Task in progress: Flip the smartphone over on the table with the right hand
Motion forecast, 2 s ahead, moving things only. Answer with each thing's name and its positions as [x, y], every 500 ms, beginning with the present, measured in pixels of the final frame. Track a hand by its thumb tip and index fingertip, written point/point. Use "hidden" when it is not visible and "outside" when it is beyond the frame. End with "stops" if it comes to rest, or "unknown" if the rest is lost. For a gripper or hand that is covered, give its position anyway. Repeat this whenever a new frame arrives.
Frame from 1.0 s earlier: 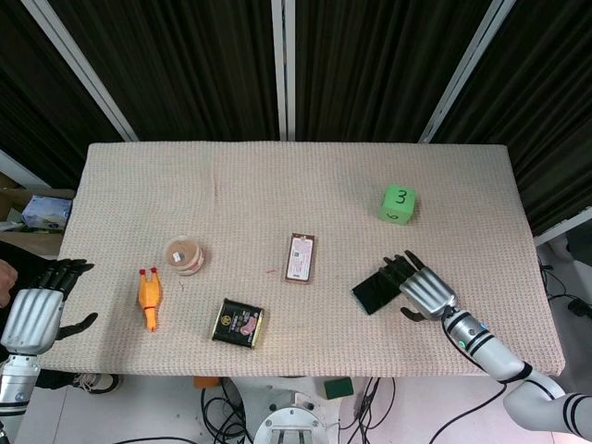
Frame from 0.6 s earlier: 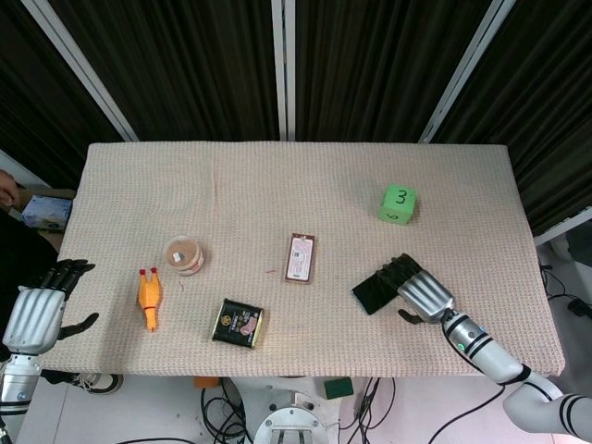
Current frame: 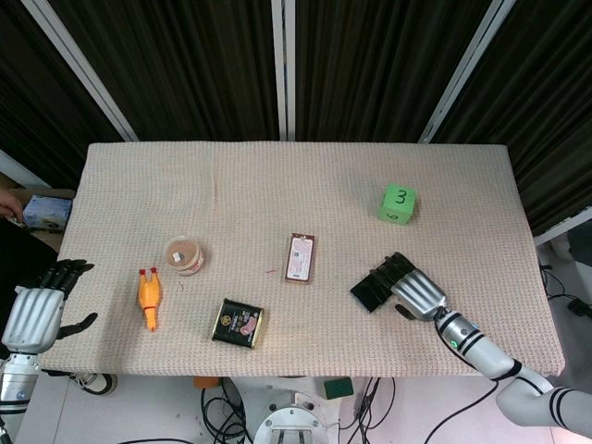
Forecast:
teal smartphone: [379, 287] [378, 284] [379, 287] [382, 280] [382, 273]
right robot hand: [396, 306]/[372, 272] [387, 298]/[368, 272] [384, 292]/[373, 278] [386, 284]/[368, 258] [389, 271]/[368, 237]

